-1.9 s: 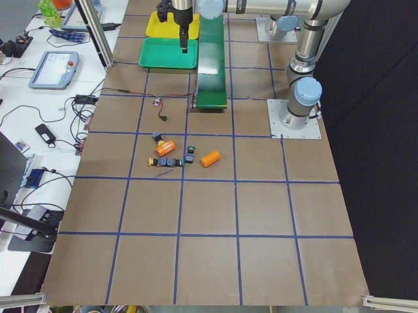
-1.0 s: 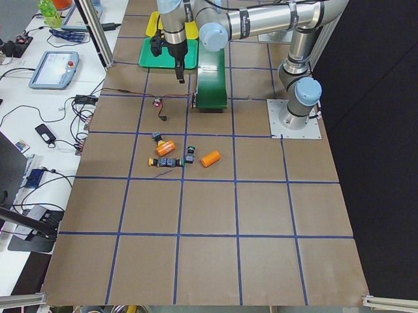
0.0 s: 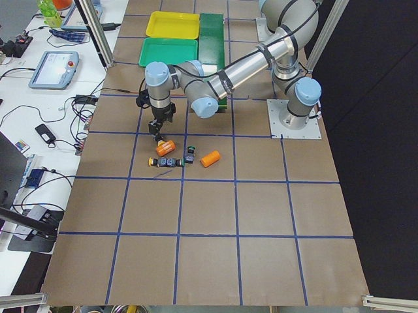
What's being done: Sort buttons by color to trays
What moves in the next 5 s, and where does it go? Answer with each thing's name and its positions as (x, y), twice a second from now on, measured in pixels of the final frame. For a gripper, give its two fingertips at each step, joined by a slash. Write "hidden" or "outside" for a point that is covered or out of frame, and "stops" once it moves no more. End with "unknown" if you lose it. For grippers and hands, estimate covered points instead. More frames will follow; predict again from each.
orange cylinder with white lettering: (166, 148) (166, 148) (166, 148) (167, 148) (167, 147) (168, 148) (168, 149) (178, 134) (192, 115) (206, 96) (211, 91)
robot's left gripper: (159, 136)/(170, 123) (157, 148)/(170, 135) (158, 149)/(171, 137) (158, 150)/(172, 138) (158, 152)/(171, 140) (160, 152)/(173, 140) (161, 154)/(172, 142) (172, 141)/(177, 127) (190, 110)/(189, 96) (208, 96)/(206, 83) (211, 96)/(211, 83)

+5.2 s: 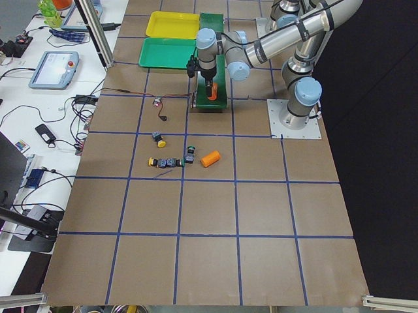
orange cylinder with white lettering: (212, 91) hidden hidden hidden (212, 79) (212, 77) (212, 75) (212, 73) (212, 72) (212, 70) (212, 68)
yellow push button: (159, 140) (159, 140) (159, 140) (159, 140) (159, 140) (160, 137) (161, 134) (167, 127) (188, 104) (203, 89) (207, 89)
robot's left gripper: (210, 96)/(210, 83) (200, 95)/(200, 81) (182, 108)/(182, 93) (163, 131)/(168, 116) (154, 140)/(165, 127) (153, 144)/(166, 133) (157, 143)/(163, 137) (164, 131)/(168, 125) (186, 104)/(186, 97) (206, 92)/(205, 87) (211, 92)/(211, 86)
robot's right gripper: outside outside (210, 1)/outside (216, 7)/outside (220, 10)/(213, 2) (224, 15)/(214, 8) (226, 18)/(213, 14) (224, 23)/(211, 19) (223, 26)/(209, 23) (220, 26)/(206, 25) (219, 26)/(205, 25)

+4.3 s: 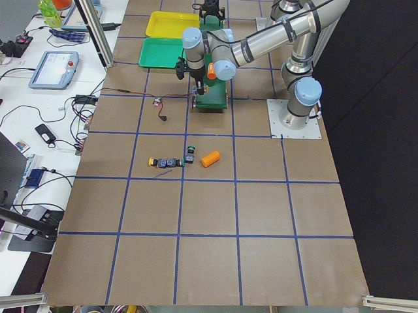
orange cylinder with white lettering: (212, 70) (212, 69) (212, 67) (212, 65) (212, 63) (212, 61) (212, 59) (212, 58) (212, 56) hidden hidden
yellow push button: (202, 89) (206, 89) (210, 90) (212, 88) (212, 86) (212, 83) (212, 81) (212, 79) (212, 77) hidden hidden
yellow push button: (157, 162) (157, 162) (157, 162) (157, 162) (157, 162) (157, 162) (157, 162) (157, 162) (157, 162) (170, 142) (184, 117)
robot's left gripper: (202, 94)/(201, 89) (210, 91)/(209, 86) (212, 94)/(211, 85) (203, 96)/(203, 83) (191, 120)/(191, 104) (171, 143)/(174, 127) (154, 164)/(159, 147) (155, 170)/(160, 153) (155, 170)/(160, 157) (155, 160)/(158, 153) (172, 128)/(174, 121)
robot's right gripper: (220, 26)/(206, 25) (219, 26)/(205, 25) (219, 26)/(205, 25) (219, 26)/(205, 25) (218, 26)/(205, 24) (217, 26)/(205, 23) (216, 27)/(207, 21) (215, 27)/(208, 20) (213, 26)/(209, 18) stops

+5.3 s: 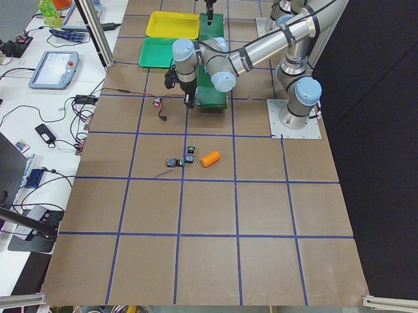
yellow push button: hidden hidden hidden (212, 65) (212, 63) (212, 61) (212, 59) (212, 57) (212, 55) hidden hidden
yellow push button: (193, 102) (200, 96) (207, 90) (212, 85) (212, 82) (212, 80) (212, 78) (212, 76) (212, 73) (212, 71) (212, 69)
green push button: (175, 162) (175, 162) (175, 162) (175, 162) (175, 162) (175, 162) (175, 162) (175, 162) (177, 159) (189, 130) (201, 101)
robot's left gripper: (190, 109)/(192, 102) (207, 91)/(207, 85) (211, 89)/(211, 83) (208, 90)/(208, 77) (194, 101)/(194, 87) (179, 135)/(180, 119) (172, 160)/(176, 144) (172, 166)/(176, 150) (172, 165)/(175, 156) (174, 132)/(176, 126) (195, 94)/(195, 88)

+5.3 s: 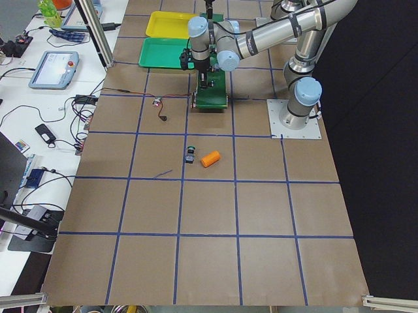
orange cylinder with white lettering: hidden (212, 29) (212, 28) (212, 26) (212, 25) (212, 23) (212, 21) (212, 20) (212, 19) stops
yellow push button: hidden hidden hidden (212, 44) (212, 42) (212, 41) (212, 39) (211, 37) (211, 35) (208, 33) (199, 32)
yellow push button: (212, 68) (212, 66) hidden hidden hidden hidden (212, 56) (212, 54) (212, 52) (212, 50) hidden
green push button: (208, 83) (210, 88) (210, 86) (210, 84) (210, 82) (210, 79) (210, 77) (210, 75) (210, 73) (210, 72) hidden
green push button: (190, 155) (190, 155) (190, 155) (190, 155) (190, 155) (190, 155) (190, 155) (190, 153) (190, 152) (191, 145) (198, 123)
robot's left gripper: (205, 88)/(205, 83) (208, 88)/(208, 82) (203, 90)/(202, 77) (190, 112)/(190, 97) (190, 143)/(192, 126) (186, 154)/(189, 138) (186, 158)/(189, 142) (190, 161)/(192, 144) (191, 162)/(193, 146) (192, 149)/(193, 136) (201, 109)/(201, 97)
robot's right gripper: (210, 24)/(209, 16) (210, 25)/(209, 16) (210, 25)/(209, 17) (210, 25)/(209, 17) (211, 28)/(210, 20) (212, 34)/(211, 25) (212, 37)/(212, 28) (211, 41)/(211, 32) (210, 40)/(210, 35) (205, 36)/(204, 32) (193, 28)/(193, 24)

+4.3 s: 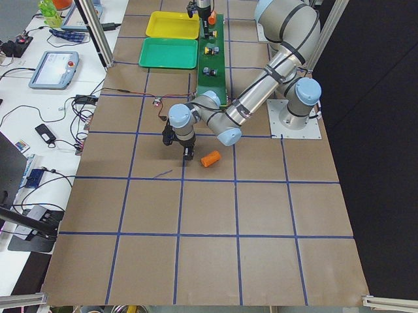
orange cylinder with white lettering: (212, 18) (212, 16) (212, 15) (212, 13) (212, 11) (214, 9) stops
yellow push button: (210, 33) (202, 32) (193, 31) (184, 29) stops
yellow push button: (212, 50) hidden hidden hidden hidden hidden (212, 40) (212, 39) (212, 37) (210, 35) (207, 31)
green push button: (210, 72) hidden hidden hidden hidden hidden hidden hidden (210, 57) stops
green push button: (189, 151) (196, 129) (203, 108) (210, 86) (207, 89) (207, 87) (207, 85) (207, 83) (207, 81) (207, 78) (207, 76)
robot's left gripper: (191, 157)/(192, 144) (197, 121)/(198, 108) (210, 96)/(209, 85) (212, 92)/(212, 81) (208, 94)/(208, 81) (202, 97)/(201, 84) (200, 123)/(200, 108) (201, 155)/(199, 139) (203, 166)/(200, 150) (210, 169)/(206, 152) (213, 166)/(210, 154)
robot's right gripper: (208, 38)/(208, 34) (196, 31)/(196, 27) (187, 26)/(187, 22) (184, 29)/(183, 25) (185, 30)/(184, 22) (190, 28)/(190, 20) (201, 32)/(201, 24) (210, 37)/(210, 29) (214, 39)/(213, 31) (214, 41)/(214, 34) (208, 36)/(208, 32)

